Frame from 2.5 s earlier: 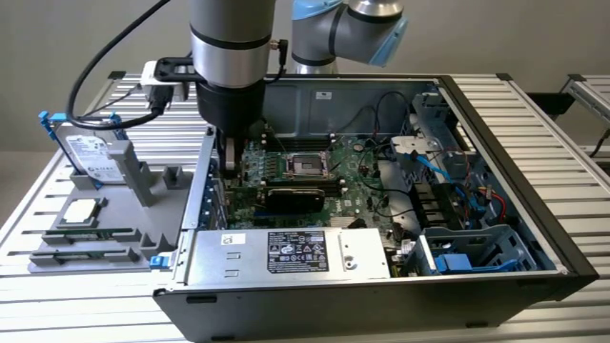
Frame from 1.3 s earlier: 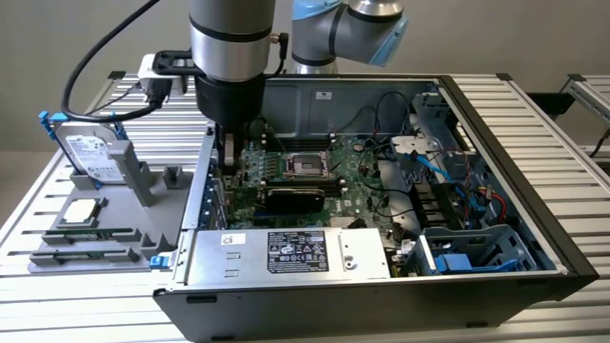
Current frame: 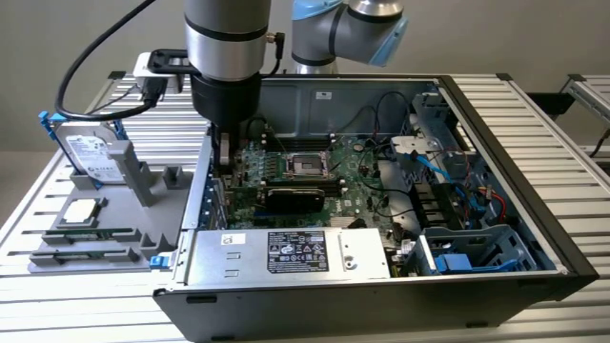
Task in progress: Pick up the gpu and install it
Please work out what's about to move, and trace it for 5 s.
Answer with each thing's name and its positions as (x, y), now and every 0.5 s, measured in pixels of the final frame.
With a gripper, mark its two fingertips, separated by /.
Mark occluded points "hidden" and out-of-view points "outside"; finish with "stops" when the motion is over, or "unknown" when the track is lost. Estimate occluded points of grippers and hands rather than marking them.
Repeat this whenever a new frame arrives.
gripper: (226, 171)/(226, 171) (226, 171)/(226, 172) (226, 172)/(226, 172) (226, 172)/(226, 173) (226, 173)/(226, 173) (226, 174)/(226, 174) (226, 173)/(226, 174) (225, 169)/(225, 169) (231, 166)/(231, 166) (247, 166)/(247, 166) (255, 166)/(255, 166)

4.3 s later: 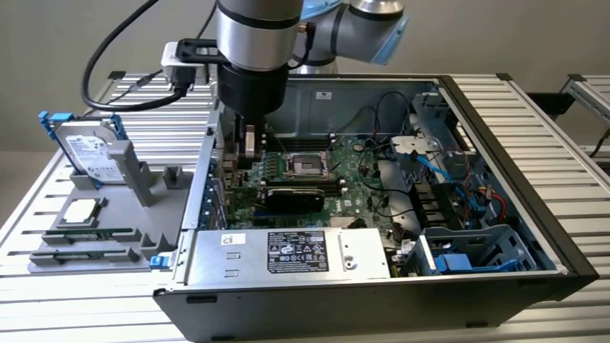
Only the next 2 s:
gripper: (244, 166)/(244, 166) (252, 166)/(252, 166) (260, 166)/(260, 166) (270, 166)/(270, 166) (275, 166)/(275, 166)

